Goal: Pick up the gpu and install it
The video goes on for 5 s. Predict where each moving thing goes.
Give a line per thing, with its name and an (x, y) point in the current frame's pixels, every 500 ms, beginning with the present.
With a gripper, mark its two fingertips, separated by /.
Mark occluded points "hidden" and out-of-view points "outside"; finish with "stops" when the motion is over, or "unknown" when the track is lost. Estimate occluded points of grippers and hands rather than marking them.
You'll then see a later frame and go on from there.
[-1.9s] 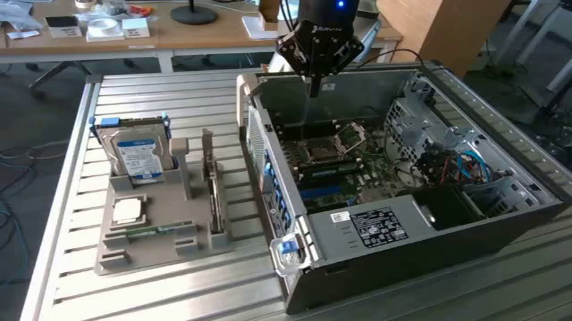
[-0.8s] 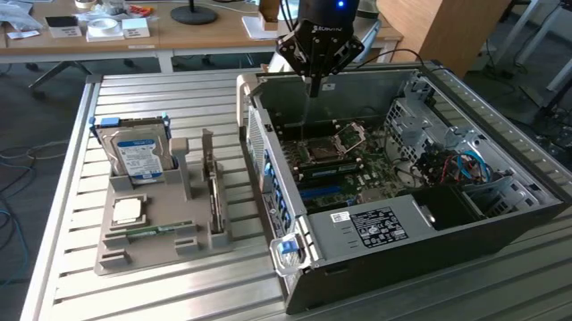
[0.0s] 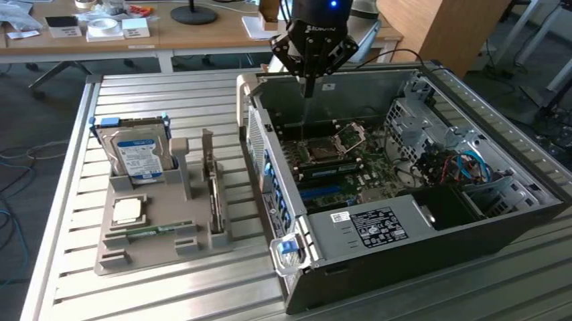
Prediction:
gripper: (307, 94)/(306, 94) (301, 94)/(300, 94) (294, 95)/(293, 95) (287, 95)/(286, 95) (280, 95)/(279, 96) (272, 96)/(272, 96) (265, 96)/(264, 96) (257, 96)/(256, 96) (248, 96)/(248, 96) (239, 96)/(239, 96) (230, 96)/(230, 96)

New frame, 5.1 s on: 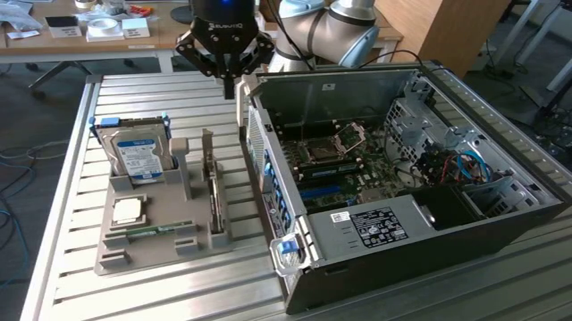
gripper: (229, 96)/(228, 96) (221, 96)/(220, 96) (214, 97)/(214, 97) (208, 97)/(208, 97) (202, 98)/(202, 98) (202, 98)/(201, 98) (202, 101)/(202, 101) (203, 104)/(202, 104) (203, 109)/(202, 109) (203, 114)/(202, 114) (203, 118)/(203, 118)

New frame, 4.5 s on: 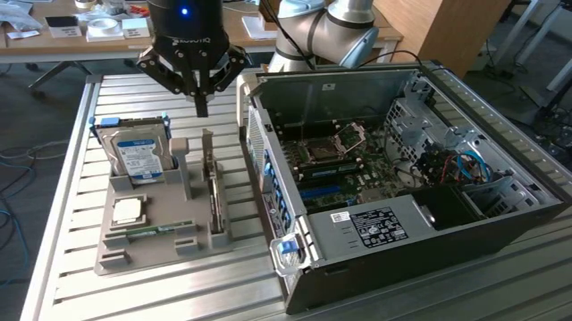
gripper: (203, 114)/(202, 114) (203, 118)/(203, 118) (204, 123)/(203, 123) (204, 127)/(203, 127) (204, 128)/(203, 128) (203, 128)/(202, 128) (203, 128)/(202, 128) (203, 128)/(202, 128) (205, 128)/(200, 129) (212, 127)/(193, 129) (215, 128)/(191, 129)

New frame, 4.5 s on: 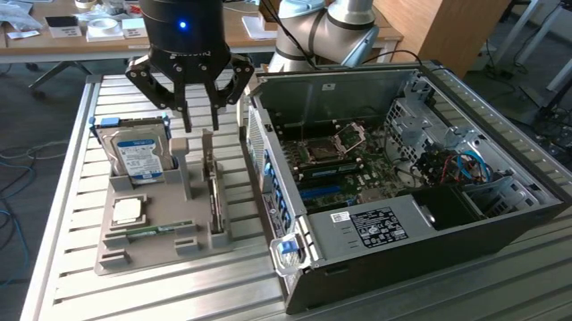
gripper: (212, 127)/(193, 129) (215, 128)/(191, 129) (215, 132)/(191, 134) (216, 137)/(192, 139) (216, 139)/(192, 141) (216, 139)/(193, 141) (216, 144)/(193, 146) (217, 148)/(194, 150) (217, 150)/(195, 152) (217, 153)/(195, 155) (217, 156)/(196, 158)

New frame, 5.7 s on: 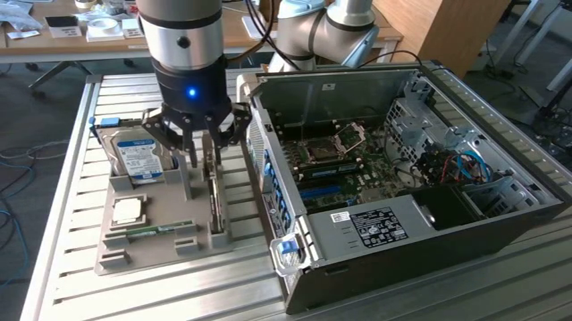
gripper: (218, 161)/(196, 163) (218, 165)/(197, 167) (219, 168)/(198, 170) (219, 170)/(198, 173) (219, 174)/(199, 176) (219, 177)/(199, 179) (220, 178)/(200, 181) (220, 181)/(201, 183) stops

